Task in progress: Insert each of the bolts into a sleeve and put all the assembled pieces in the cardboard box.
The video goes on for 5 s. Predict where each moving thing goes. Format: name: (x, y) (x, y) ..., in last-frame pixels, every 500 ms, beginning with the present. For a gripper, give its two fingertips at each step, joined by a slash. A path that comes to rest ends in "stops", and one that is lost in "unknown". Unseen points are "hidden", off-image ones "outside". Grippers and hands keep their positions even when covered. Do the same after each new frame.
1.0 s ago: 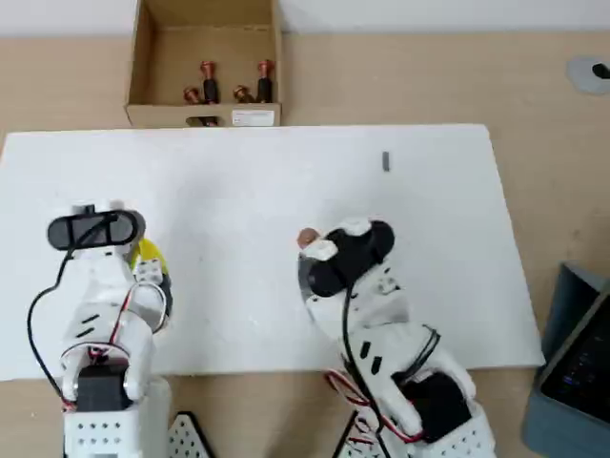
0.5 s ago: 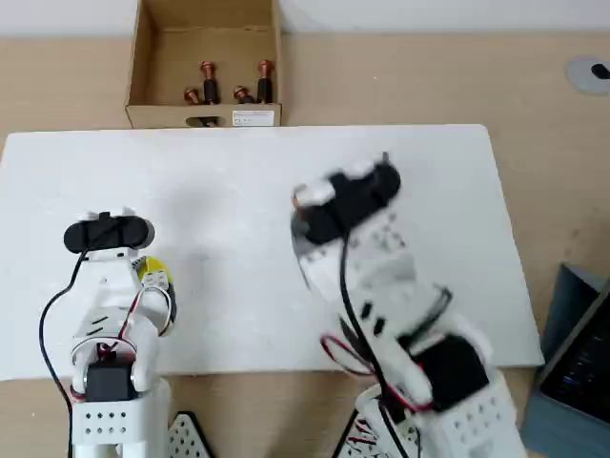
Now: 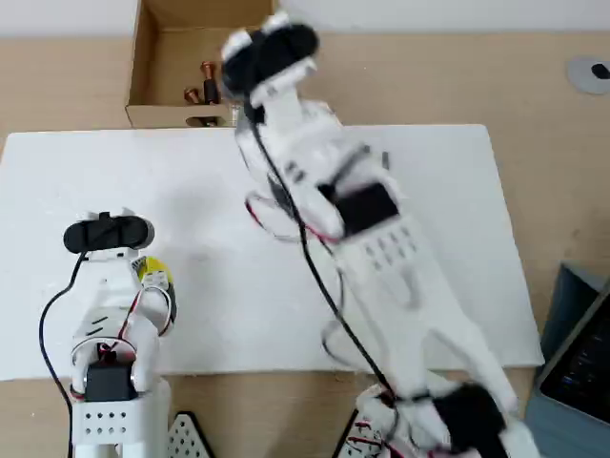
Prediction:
copper bolt in black sleeve: hidden hidden (215, 84) hidden hidden hidden (227, 95) stops
right gripper: (259, 94)/(245, 102) (251, 51)/(237, 57) (225, 78)/(212, 85) (233, 71)/(213, 85) (241, 64)/(215, 86) (259, 60)/(235, 78) (287, 52)/(264, 66) (362, 46)/(335, 55) (434, 110)/(400, 119) (437, 189)/(406, 198) (406, 226)/(381, 233)

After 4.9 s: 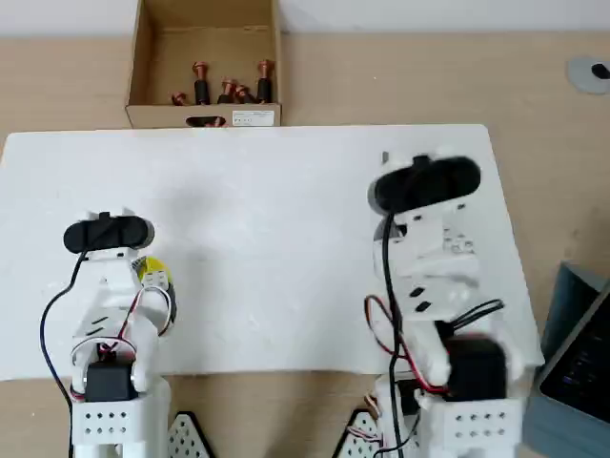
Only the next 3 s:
right gripper: (410, 222)/(384, 230) (390, 240)/(370, 246) (378, 247)/(362, 252) (372, 250)/(359, 254) stops

